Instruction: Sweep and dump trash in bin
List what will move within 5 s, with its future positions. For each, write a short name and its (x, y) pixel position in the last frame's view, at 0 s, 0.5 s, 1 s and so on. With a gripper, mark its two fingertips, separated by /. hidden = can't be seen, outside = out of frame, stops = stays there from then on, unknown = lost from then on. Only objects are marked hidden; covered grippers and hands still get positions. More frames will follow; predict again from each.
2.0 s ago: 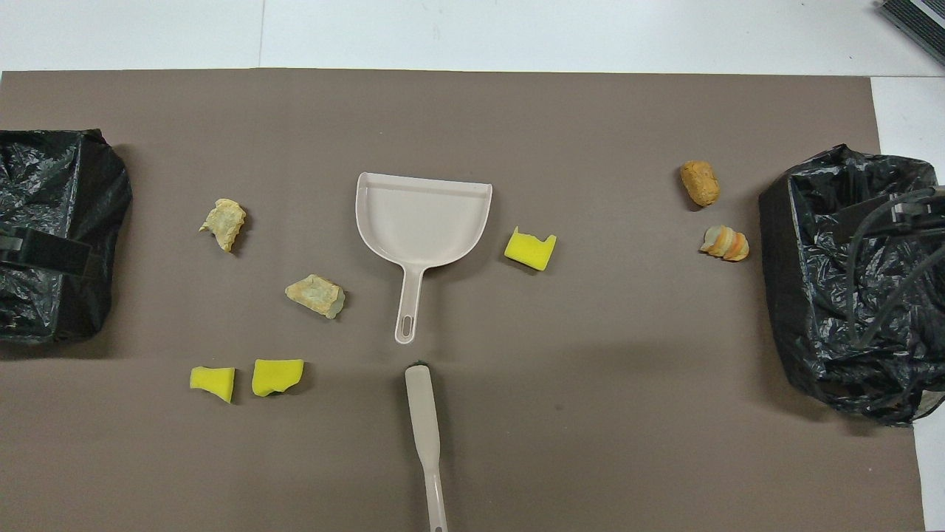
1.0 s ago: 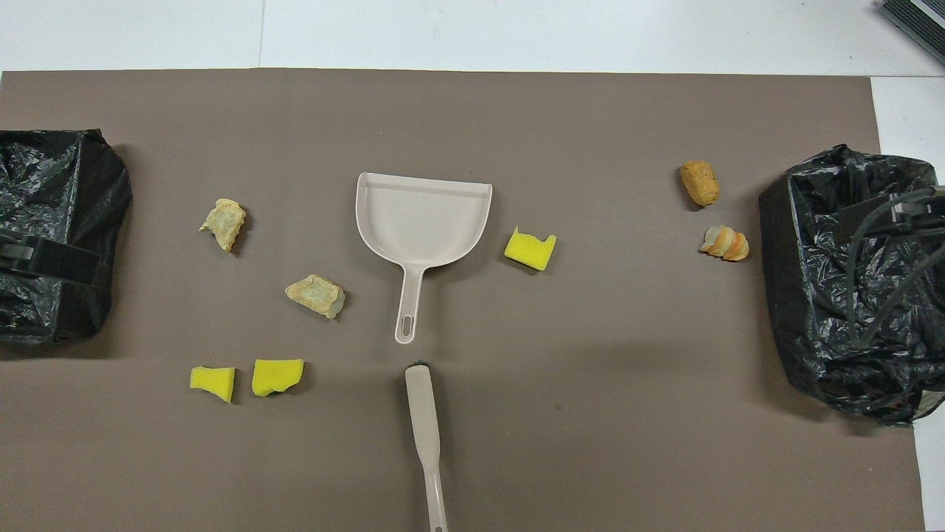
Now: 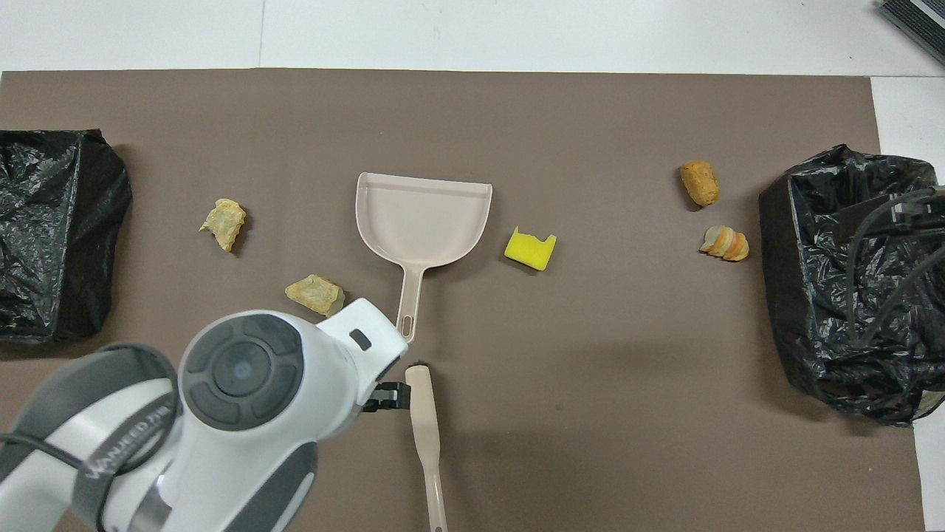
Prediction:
beige hand brush: (427, 446) (427, 446) (427, 446) (427, 446) (428, 441) (396, 416) (343, 383) (301, 365) (260, 370) (245, 412) (224, 342)
striped pastry piece: (316, 296) (316, 296) (316, 296) (316, 296) (316, 296) (316, 296) (312, 294) (283, 285) (250, 276) (251, 276) (254, 267)
yellow sponge chunk: hidden (278, 375) (278, 375) (278, 375) (278, 375) (278, 375) (278, 375) hidden (265, 368) (256, 364) (240, 308)
robot's left gripper: (382, 394)/(312, 392) (437, 447)/(377, 445) (450, 479)/(393, 473) (457, 494)/(402, 486) (438, 489)/(419, 486) (395, 460)/(379, 457) (330, 411)/(314, 410) (276, 383)/(259, 384) (258, 449)/(240, 447) (230, 461)/(216, 454) (215, 380)/(202, 372)
robot's right gripper: (911, 238)/(832, 237) (911, 238)/(832, 237) (911, 238)/(832, 237) (911, 238)/(832, 237) (911, 238)/(832, 237) (911, 238)/(832, 237) (917, 248)/(837, 247) (761, 272)/(695, 265) (600, 267)/(540, 259) (533, 276)/(474, 266) (479, 276)/(420, 272)

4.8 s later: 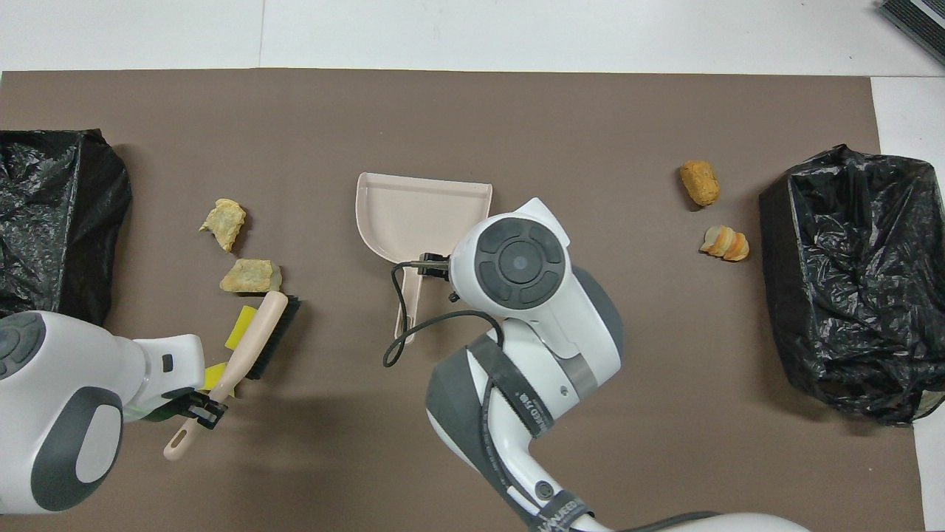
beige dustpan: (422, 232) (422, 232) (422, 232) (418, 232) (413, 225) (433, 204) (463, 204) (474, 248) (492, 276) (498, 288) (501, 291)
beige hand brush: (238, 369) (197, 291) (168, 234) (161, 211) (171, 214) (188, 262) (166, 309) (140, 409) (189, 435) (236, 372) (257, 316)
pale dumpling-like scrap: (223, 225) (223, 225) (224, 222) (227, 219) (234, 233) (247, 266) (254, 278) (257, 279) (257, 279) (262, 271) (282, 255)
striped pastry piece: (251, 276) (258, 251) (266, 231) (271, 224) (278, 229) (290, 241) (290, 244) (288, 245) (288, 245) (289, 242) (304, 227)
small yellow sponge wedge: (211, 380) (211, 380) (211, 380) (211, 380) (211, 380) (211, 380) (211, 380) (211, 380) (220, 378) (247, 337) (277, 290)
yellow sponge chunk: (244, 328) (234, 269) (228, 228) (232, 219) (247, 224) (264, 247) (286, 268) (306, 273) (306, 273) (306, 273) (315, 269)
robot's left gripper: (217, 412)/(204, 404) (188, 321)/(174, 314) (137, 253)/(123, 244) (117, 216)/(104, 204) (143, 239)/(133, 227) (157, 300)/(148, 288) (124, 345)/(108, 337) (139, 451)/(118, 456) (217, 460)/(200, 472) (256, 386)/(242, 397) (271, 340)/(255, 343)
robot's right gripper: (500, 275)/(440, 268) (458, 271)/(402, 271) (420, 302)/(366, 307) (424, 299)/(385, 302) (419, 299)/(400, 301) (457, 270)/(437, 275) (530, 259)/(513, 271) (551, 262)/(543, 281) (571, 278)/(568, 299) (570, 283)/(568, 303) (575, 270)/(577, 289)

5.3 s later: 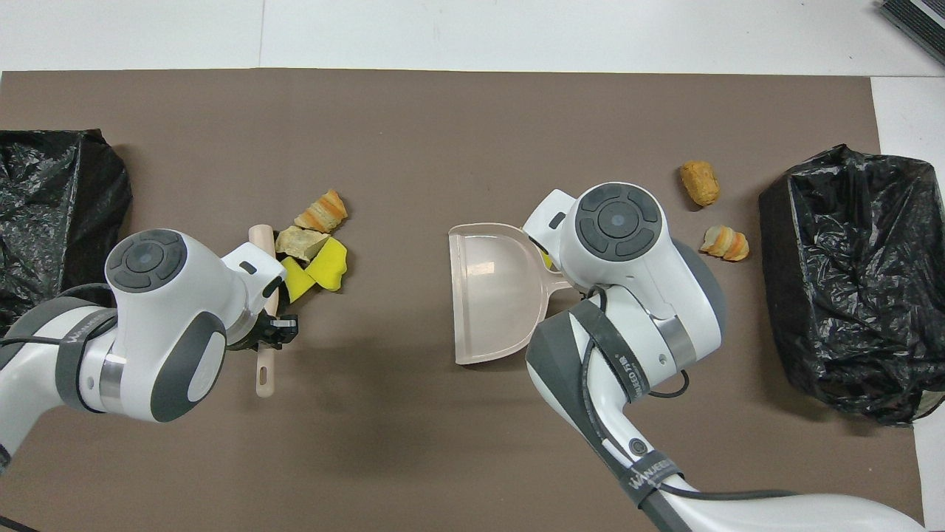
beige dustpan: (506, 293) (506, 293) (506, 293) (506, 293) (504, 294) (503, 294) (503, 294) (503, 294) (500, 283) stops
beige hand brush: (264, 306) (388, 341) (457, 337) (365, 276) (288, 238) (293, 244) (389, 298) (448, 323) (429, 335) (415, 346) (428, 342)
pale dumpling-like scrap: (301, 244) (382, 237) (384, 236) (384, 236) (384, 236) (384, 236) (454, 298) (499, 334) (492, 323) (487, 313) (495, 313)
striped pastry piece: (322, 213) (344, 203) (344, 202) (344, 202) (344, 202) (351, 210) (436, 264) (492, 292) (470, 278) (447, 270) (449, 276)
small yellow sponge wedge: (295, 279) (421, 315) hidden (433, 312) (433, 312) (433, 312) (451, 338) (470, 352) (463, 340) (455, 329) (464, 324)
yellow sponge chunk: (328, 263) (439, 263) (480, 257) (481, 260) (480, 260) (480, 260) (504, 266) (521, 269) (516, 259) (508, 254) (507, 261)
notched yellow sponge piece: (549, 257) (549, 257) (549, 257) (549, 257) (549, 257) (549, 257) (549, 257) (549, 257) (540, 247) (531, 239) (529, 242)
robot's left gripper: (303, 347)/(287, 347) (395, 377)/(380, 375) (463, 377)/(446, 376) (366, 314)/(350, 314) (272, 271)/(256, 266) (279, 280)/(266, 273) (378, 346)/(366, 338) (440, 368)/(425, 362) (428, 366)/(410, 362) (398, 405)/(382, 408) (442, 376)/(427, 380)

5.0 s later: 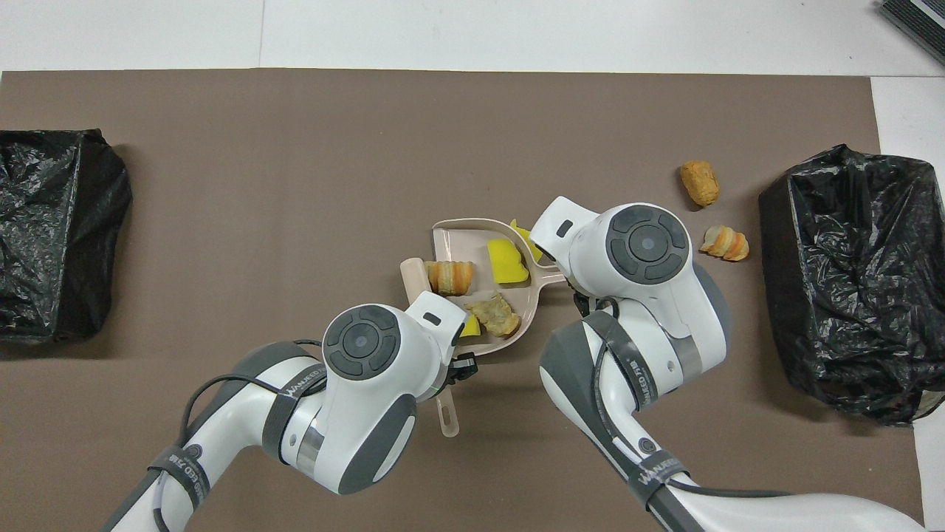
beige dustpan: (493, 282) (493, 281) (486, 277) (486, 274) (531, 270) (596, 258) (689, 268) (854, 295) (932, 285) stops
beige hand brush: (430, 341) (476, 349) (464, 370) (447, 411) (452, 466) (464, 491) stops
pale dumpling-like scrap: (496, 313) (505, 302) (489, 307) (482, 310) (526, 309) (591, 299) (681, 306) (842, 331) (904, 322) (878, 316) (864, 325)
striped pastry piece: (449, 276) (469, 271) (463, 266) (462, 265) (507, 259) (570, 247) (658, 255) (816, 278) (883, 269) (847, 264) (822, 272)
small yellow sponge wedge: (465, 324) (514, 321) (511, 301) (514, 296) (561, 292) (628, 280) (722, 288) (862, 315) hidden (914, 297) (870, 287)
yellow sponge chunk: (506, 262) (509, 259) (504, 257) (505, 253) (551, 247) (615, 236) (705, 243) (863, 265) (931, 256) (898, 245) (843, 239)
robot's left gripper: (447, 374)/(432, 378) (490, 385)/(473, 387) (478, 409)/(459, 411) (459, 446)/(439, 449) (471, 520)/(452, 523) outside outside (464, 460)/(405, 466) (348, 359)/(287, 355) (190, 313)/(114, 301) (108, 298)/(20, 286)
robot's right gripper: (566, 262)/(569, 282) (570, 260)/(573, 279) (567, 263)/(569, 282) (570, 261)/(571, 281) (623, 258)/(624, 279) (713, 245)/(714, 267) (838, 248)/(842, 270) outside outside outside outside

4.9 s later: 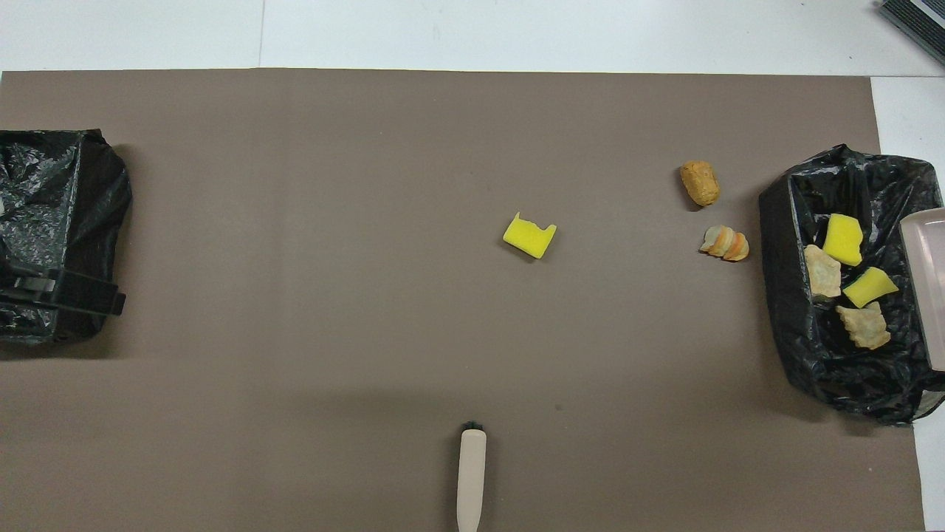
beige dustpan: (936, 287) (923, 268) (790, 249) (729, 253) (595, 255) (521, 267) (484, 268) (459, 260) (465, 251) stops
notched yellow sponge piece: (529, 236) (529, 236) (529, 236) (529, 236) (529, 236) hidden hidden (550, 234) stops
robot's left gripper: (114, 303)/(27, 292) (102, 291)/(13, 279) (96, 294)/(6, 282) (93, 293)/(2, 282) (93, 293)/(2, 282) (96, 293)/(6, 281) (99, 286)/(10, 275) (123, 284)/(40, 270) (211, 287)/(139, 268) (335, 269)/(268, 262) (454, 295)/(398, 289)
robot's right gripper: outside outside (892, 251)/(889, 274) (760, 284)/(748, 302) (642, 316)/(622, 326) (539, 344)/(518, 349) (454, 356)/(434, 359) (471, 318)/(452, 318) (483, 322)/(436, 322) (499, 388)/(438, 390) (496, 505)/(434, 503)

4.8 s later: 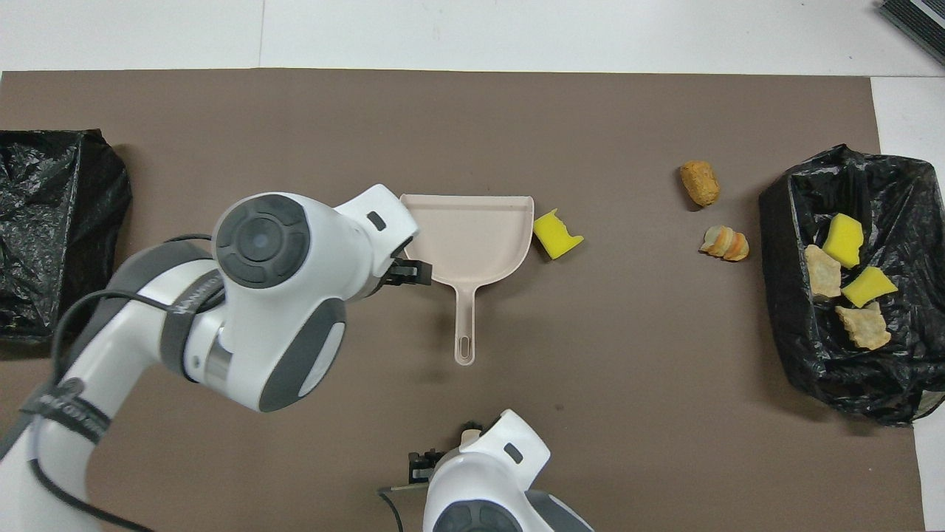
beige dustpan: (465, 251) (465, 251) (465, 247) (452, 242) (429, 253) (436, 272) (445, 282) stops
beige hand brush: (470, 495) (470, 495) (470, 495) (470, 495) (474, 493) (540, 450) (627, 368) (699, 297) (776, 253) (779, 250) (679, 266)
notched yellow sponge piece: (557, 235) (557, 235) (570, 243) (600, 262) (614, 270) (614, 270) (614, 270) (614, 270) (614, 270) (614, 270) (596, 282)
brown nugget: (698, 183) (698, 183) (698, 183) (698, 183) (698, 183) (698, 183) (698, 183) (698, 183) (698, 183) (698, 183) (637, 170)
small orange-striped croissant: (723, 244) (723, 244) (723, 244) (723, 244) (723, 244) (723, 244) (723, 244) hidden (723, 244) (722, 243) (647, 251)
robot's left gripper: (426, 278)/(368, 273) (483, 314)/(429, 307) (469, 315)/(441, 311) (396, 295)/(381, 284) (358, 288)/(352, 271) (366, 298)/(363, 279) (370, 306)/(366, 288) stops
robot's right gripper: (494, 472)/(432, 471) (505, 528)/(443, 525) outside outside outside (553, 478)/(536, 478) (658, 361)/(641, 363) (782, 273)/(765, 278) (795, 266)/(779, 272) (742, 273)/(727, 278) (639, 290)/(625, 294)

